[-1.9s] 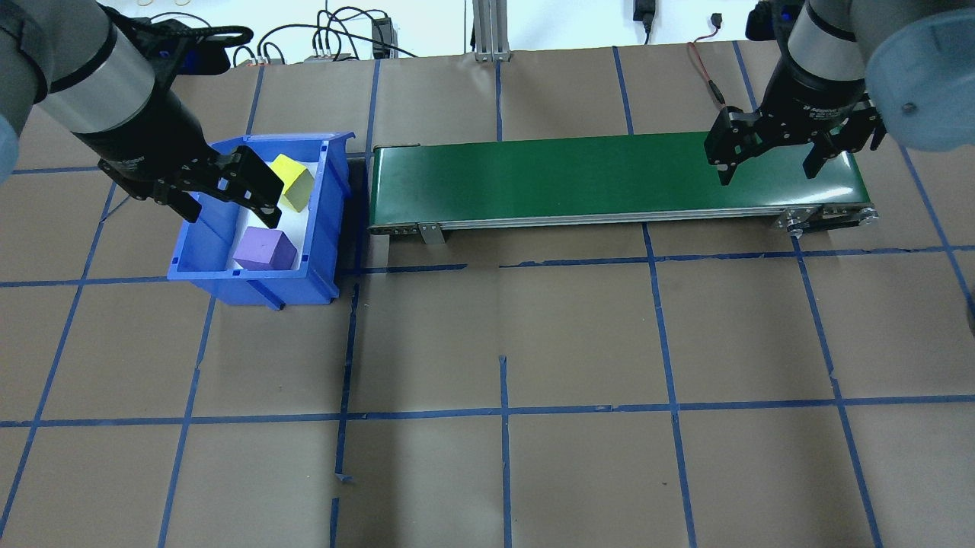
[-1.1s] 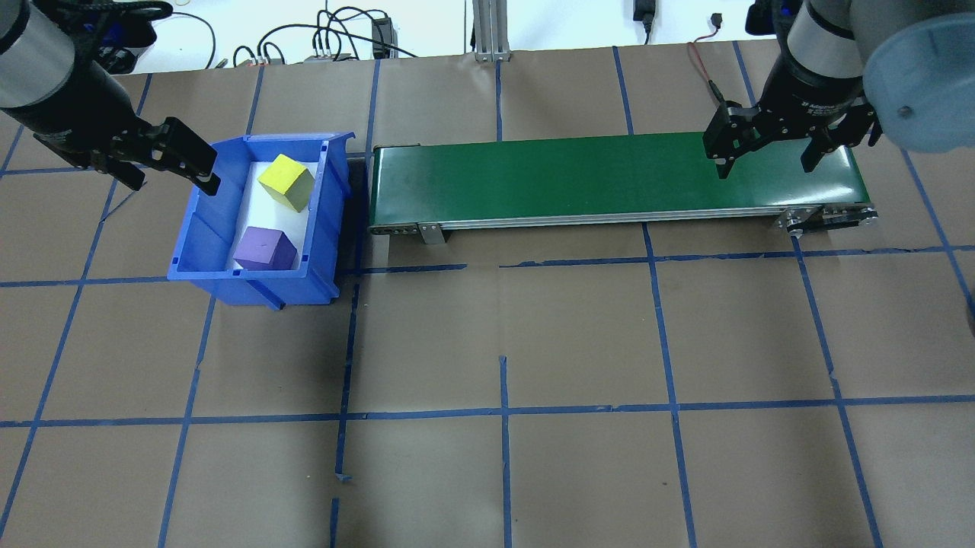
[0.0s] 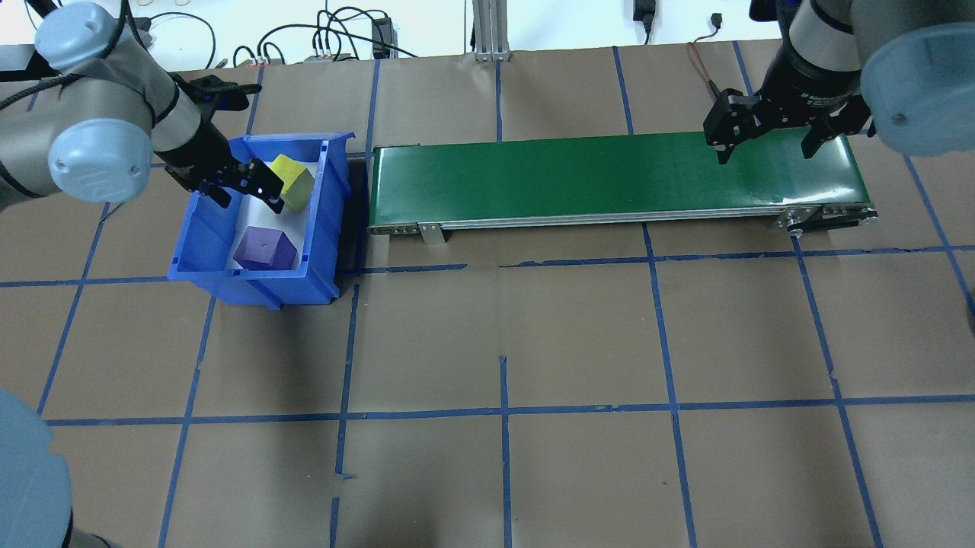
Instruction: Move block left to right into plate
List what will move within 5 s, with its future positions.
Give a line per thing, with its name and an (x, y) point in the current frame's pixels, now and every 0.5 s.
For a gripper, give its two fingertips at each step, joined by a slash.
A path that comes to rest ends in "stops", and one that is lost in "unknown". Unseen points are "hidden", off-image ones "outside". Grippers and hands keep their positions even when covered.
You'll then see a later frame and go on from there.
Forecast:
purple block: (265, 250) (265, 249) (262, 237) (258, 141) (364, 146) (407, 169) (432, 172) (451, 170) (463, 170) (491, 169) (512, 169)
left gripper: (226, 204)/(279, 210) (243, 245)/(291, 256) (238, 228)/(280, 240) (238, 130)/(282, 144) (340, 137)/(385, 145) (380, 158)/(429, 164) (337, 134)/(398, 136) (238, 125)/(296, 133) (229, 146)/(283, 157) (253, 177)/(298, 191) (262, 184)/(299, 198)
right gripper: (722, 163)/(807, 157) (726, 163)/(811, 157) (731, 163)/(817, 157) (733, 163)/(818, 157) (729, 168)/(813, 163) (728, 169)/(812, 164) (728, 170)/(812, 166) (728, 171)/(812, 166) (728, 172)/(812, 167) (781, 168)/(861, 160) (825, 156)/(897, 153)

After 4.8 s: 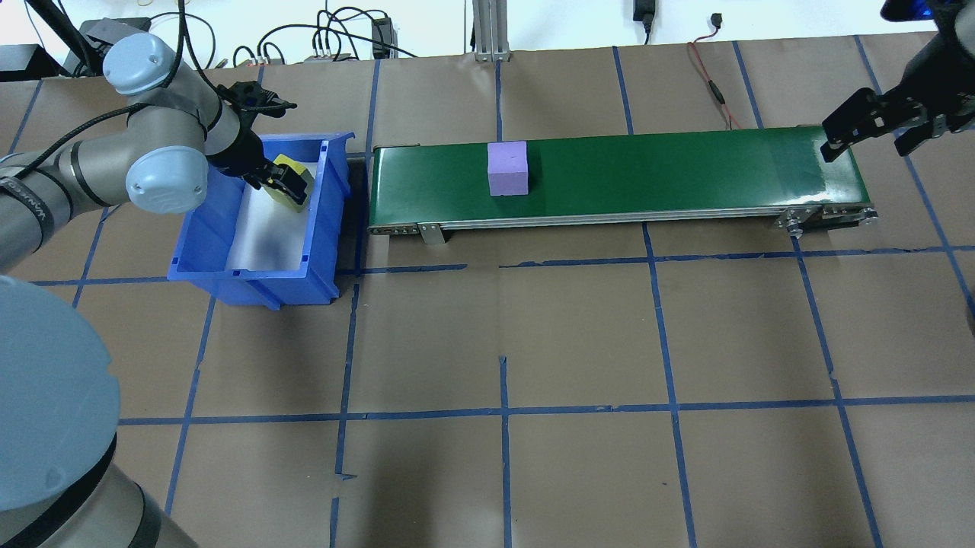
purple block: (507, 169) (521, 168) (542, 167) (567, 165) (592, 164) (614, 164) (634, 162) (653, 161) (674, 161) (695, 159) (716, 158)
yellow block: (286, 183) (288, 179) (285, 139) (353, 142) (398, 155) (416, 168) (436, 169) (455, 168) (475, 167) (494, 167) (514, 166)
left gripper: (262, 187)/(302, 202) (261, 176)/(293, 190) (256, 140)/(288, 154) (324, 144)/(359, 155) (358, 146)/(404, 152) (292, 153)/(359, 153) (217, 183)/(297, 182) (187, 215)/(273, 215) stops
right gripper: (826, 160)/(900, 154) (824, 147)/(889, 151) (805, 132)/(861, 145) (790, 131)/(845, 148) (776, 126)/(827, 145) (764, 119)/(812, 140) (755, 118)/(801, 139) (748, 119)/(792, 140) (743, 121)/(788, 142) (739, 126)/(782, 148) (735, 133)/(777, 155)

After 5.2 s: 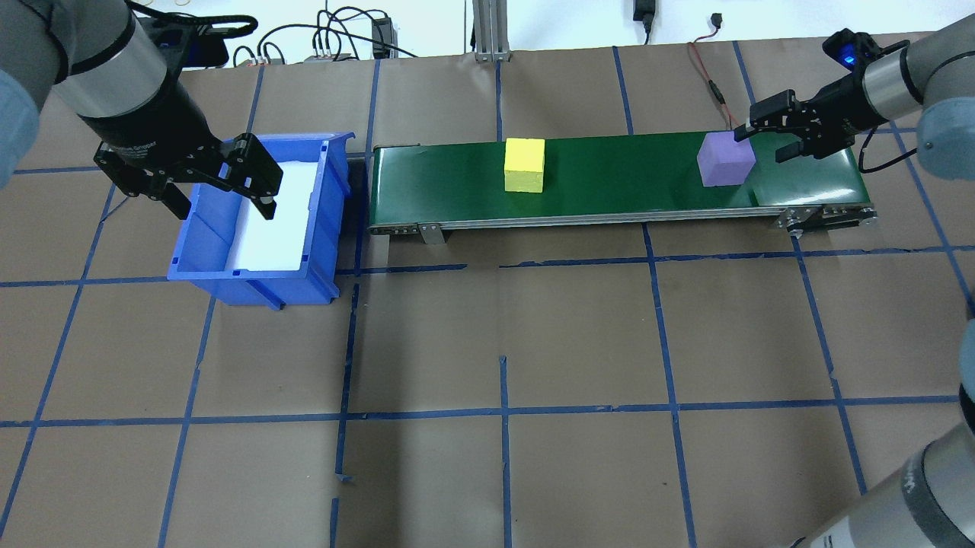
purple block: (727, 158) (747, 158) (768, 157) (800, 157) (893, 169) hidden hidden hidden hidden hidden hidden
yellow block: (524, 166) (544, 164) (565, 163) (584, 163) (596, 162) (622, 160) (641, 160) (662, 159) (685, 158) (706, 157) (727, 156)
right gripper: (734, 137)/(775, 158) (734, 146)/(775, 165) (740, 160)/(785, 178) (774, 169)/(810, 177) (863, 180)/(909, 183) outside outside outside (931, 206)/(954, 221) (827, 121)/(876, 144) (776, 98)/(822, 122)

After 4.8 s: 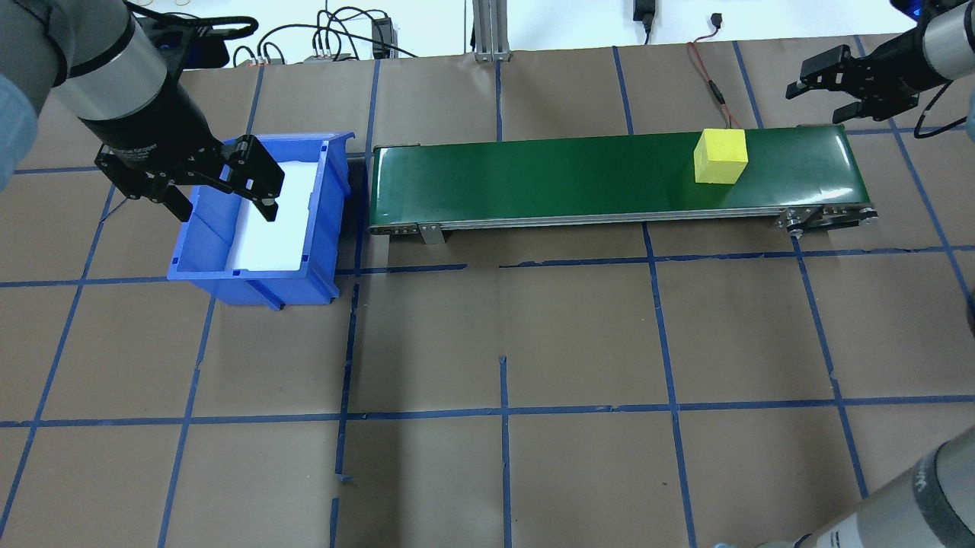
yellow block: (721, 157) (740, 155) (755, 155) (777, 158) (852, 175) (944, 253) (973, 355) hidden hidden hidden hidden
right gripper: (786, 94)/(833, 119) (757, 104)/(800, 130) (740, 122)/(786, 144) (748, 144)/(794, 158) (822, 175)/(869, 177) (920, 251)/(953, 256) outside outside outside outside outside

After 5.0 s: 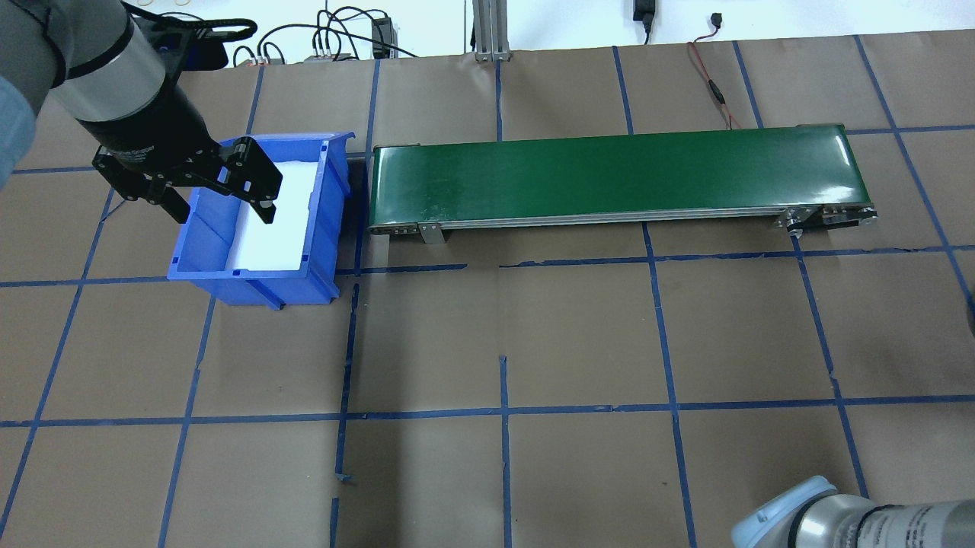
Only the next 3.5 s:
right gripper: outside outside outside (701, 146)/(795, 154) (687, 170)/(787, 174) (705, 166)/(804, 171) stops

